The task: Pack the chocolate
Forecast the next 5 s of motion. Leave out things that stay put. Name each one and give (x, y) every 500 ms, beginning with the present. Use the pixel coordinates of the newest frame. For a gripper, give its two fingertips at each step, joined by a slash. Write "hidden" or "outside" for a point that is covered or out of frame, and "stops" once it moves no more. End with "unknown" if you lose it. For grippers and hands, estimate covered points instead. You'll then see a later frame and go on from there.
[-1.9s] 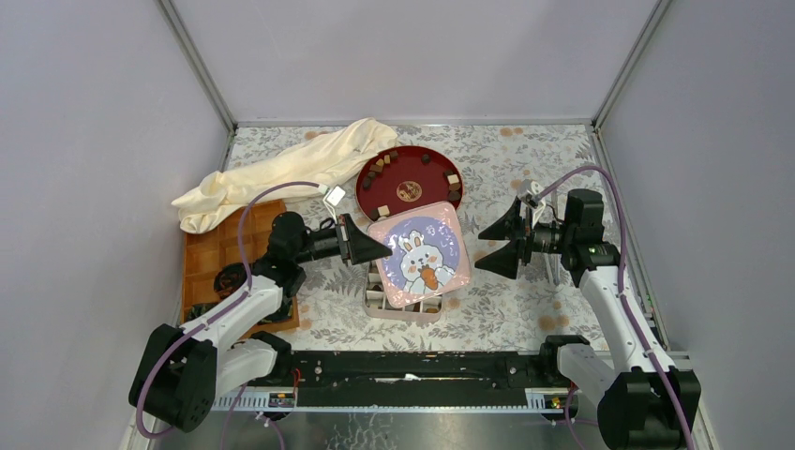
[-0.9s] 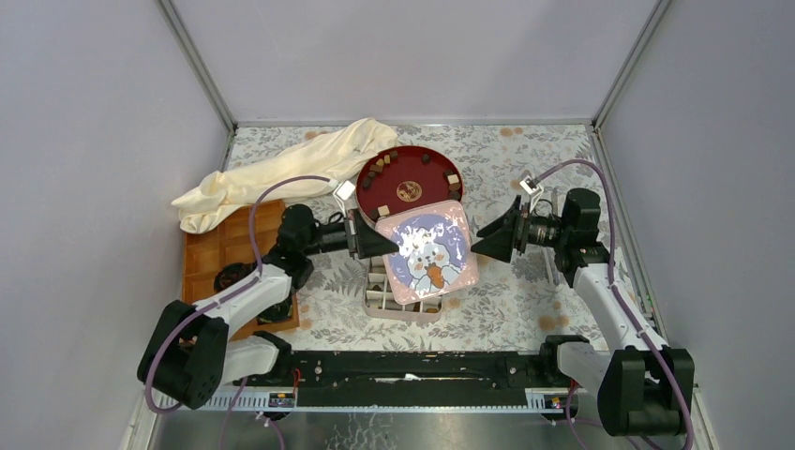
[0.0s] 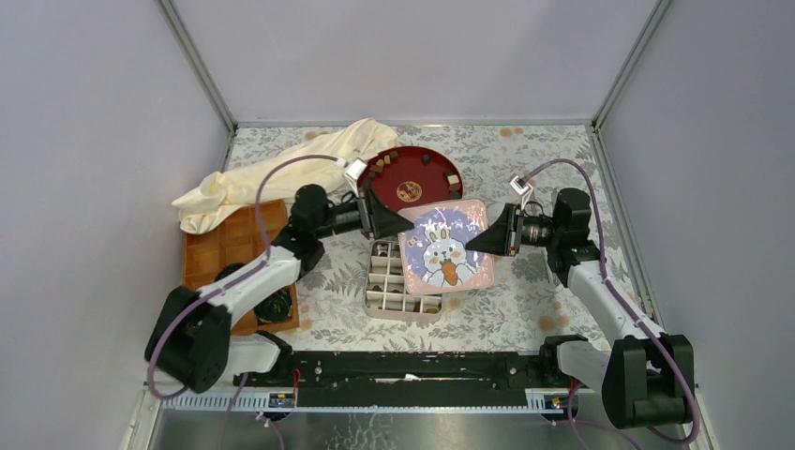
pink tin lid with bunny picture: (446, 247) (449, 243) (453, 240) (458, 238) (462, 251) (459, 265) (459, 268) (461, 270) (464, 270) (469, 270) (473, 272)
pink tin box with dividers: (404, 281) (404, 281) (418, 281) (445, 280) (463, 278) (463, 278) (463, 278) (463, 278) (465, 278) (470, 277) (473, 276)
robot's left gripper: (408, 219)/(413, 220) (348, 241)/(348, 241) (360, 277)/(360, 277) (416, 274)/(416, 274) (386, 264)/(401, 269) (390, 279)/(404, 281) (406, 280)/(416, 280) (419, 286)/(426, 284) (427, 283)/(433, 281) (432, 281)/(438, 279) (435, 279)/(441, 278)
robot's right gripper: (467, 245)/(467, 244) (470, 240)/(470, 239) (472, 239)/(472, 239) (482, 227)/(482, 226) (480, 249)/(480, 250) (477, 256)/(478, 256) (474, 263)/(475, 264) (476, 263)/(477, 264) (480, 263)/(484, 265) (484, 262)/(494, 265) (490, 258)/(507, 263)

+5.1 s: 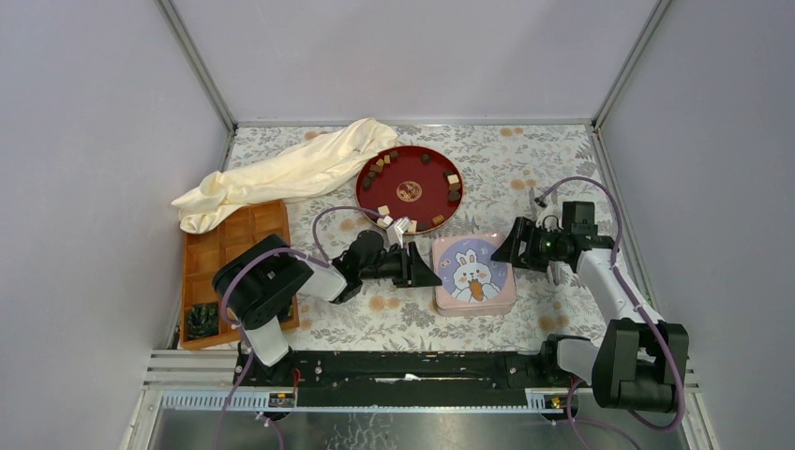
robot's left gripper: (435, 279)/(441, 278) (436, 279)/(443, 278) (438, 279)/(446, 278) (437, 280)/(448, 279) (436, 280)/(448, 279) (436, 277)/(451, 276) (422, 262)/(427, 263) (429, 284)/(430, 284) (436, 285)/(437, 285) stops
robot's right gripper: (493, 256)/(511, 262) (494, 239)/(515, 242) (494, 259)/(509, 261) (503, 260)/(509, 261) (505, 260)/(512, 260) (508, 255)/(523, 250) (530, 256)/(535, 254) (529, 273)/(531, 272) (516, 270)/(519, 269) (526, 257)/(540, 250) (507, 273)/(523, 267)

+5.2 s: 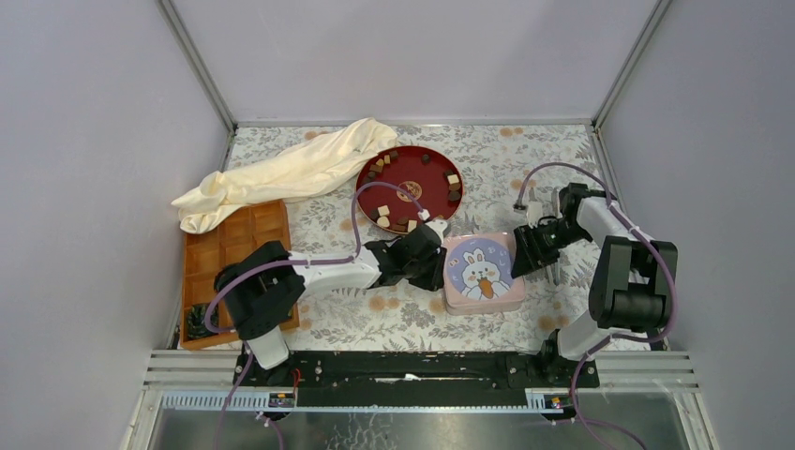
robot's left gripper: (435, 281)/(442, 284) (423, 278)/(444, 284) (436, 284)/(455, 286) (443, 277)/(460, 279) (440, 275)/(460, 278) (428, 263)/(435, 264) (439, 278)/(443, 279) (440, 275)/(445, 277) (436, 275)/(444, 278) stops
robot's right gripper: (513, 275)/(522, 272) (515, 276)/(521, 275) (516, 276)/(521, 276) (517, 275)/(527, 272) (529, 256)/(539, 251) (528, 268)/(531, 267) (518, 269)/(520, 268) (533, 253)/(546, 249) (508, 252)/(525, 248) (503, 254)/(517, 254) (506, 249)/(519, 247)

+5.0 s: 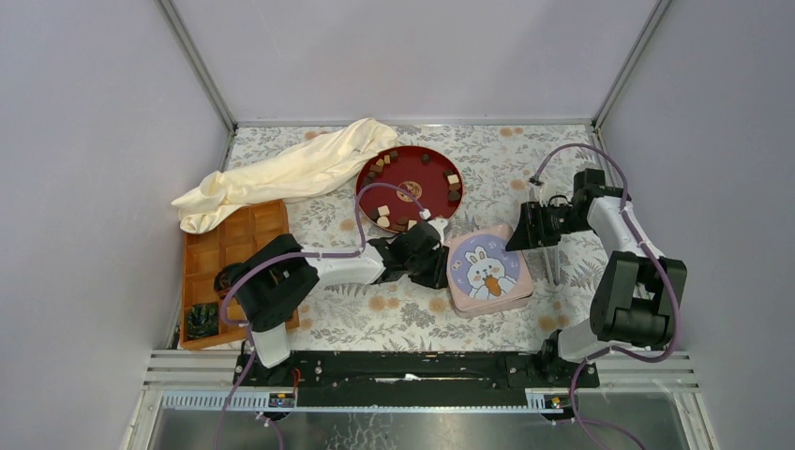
robot's left gripper: (438, 281)/(447, 284) (440, 277)/(449, 280) (438, 274)/(449, 277) (438, 272)/(451, 276) stops
robot's right gripper: (506, 248)/(518, 246) (501, 249)/(507, 250) (510, 247)/(511, 248) (515, 249)/(517, 251) (519, 250)/(528, 253) (547, 243)/(553, 242) (535, 260)/(537, 259) (541, 249)/(548, 247) (533, 269)/(536, 266) (532, 271)/(537, 268) (526, 261)/(534, 256)

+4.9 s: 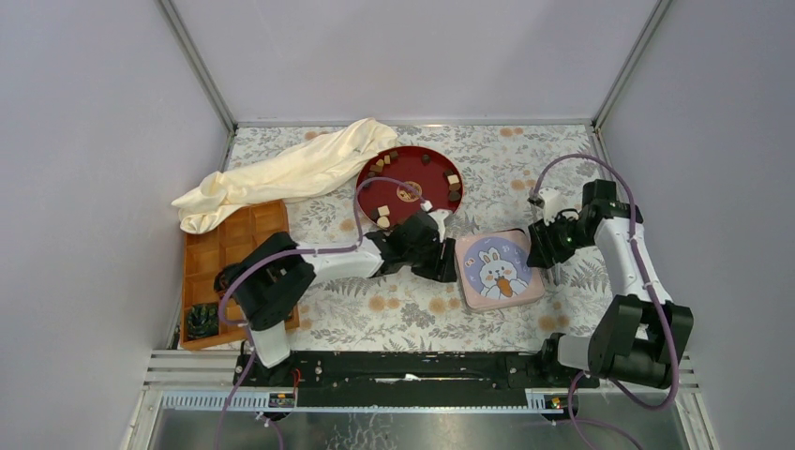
pink tin lid with bunny picture: (499, 269) (499, 269) (499, 269) (499, 269) (503, 266) (504, 265) (506, 262) (504, 254) (478, 227) (479, 230) (489, 227)
robot's left gripper: (439, 272)/(455, 276) (440, 266)/(458, 265) (454, 271)/(464, 266) (461, 267)/(469, 263) (465, 263)/(470, 259) (472, 262)/(476, 257) (482, 255)/(483, 254) (482, 249)/(483, 248) (449, 228)/(449, 227) (451, 229)/(451, 229) (429, 230)/(430, 228)
robot's right gripper: (527, 263)/(537, 256) (521, 267)/(525, 265) (518, 266)/(521, 264) (518, 266)/(521, 264) (517, 264)/(522, 262) (517, 264)/(522, 261) (516, 263)/(522, 260) (519, 237)/(529, 230) (511, 223)/(529, 210) (508, 221)/(510, 219) (521, 212)/(521, 212)

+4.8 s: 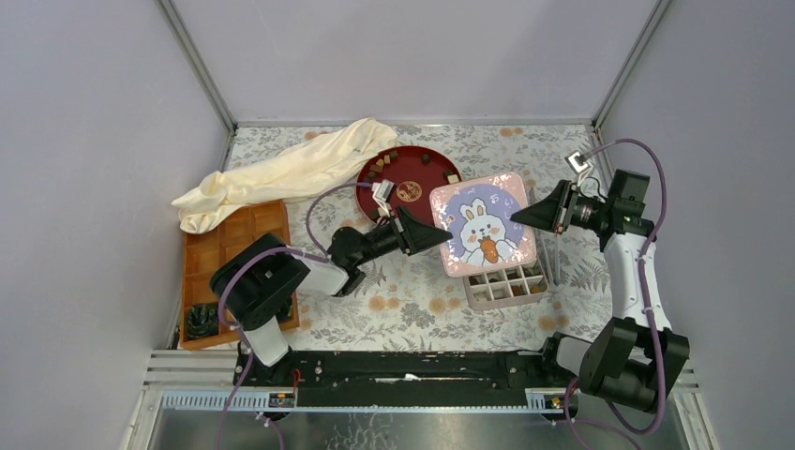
pink tin lid with bunny picture: (483, 225) (502, 230) (494, 256) (492, 256) (496, 256) (500, 256) (505, 259) (508, 262) (509, 263) (507, 265) (497, 265)
robot's left gripper: (450, 227)/(450, 227) (406, 237)/(413, 238) (411, 260)/(422, 262) (436, 269)/(444, 267) (453, 267)/(463, 265) (460, 267)/(471, 265) (467, 267)/(478, 265) (467, 267)/(478, 266) (466, 267)/(479, 266) (465, 268)/(479, 267) (454, 271)/(469, 269)
robot's right gripper: (513, 216)/(513, 215) (522, 218)/(523, 218) (512, 240)/(512, 240) (509, 239)/(509, 240) (515, 238)/(516, 239) (519, 240)/(520, 242) (524, 244)/(527, 249) (532, 246)/(541, 249) (536, 251)/(549, 253) (529, 258)/(536, 257) (517, 254)/(523, 254)

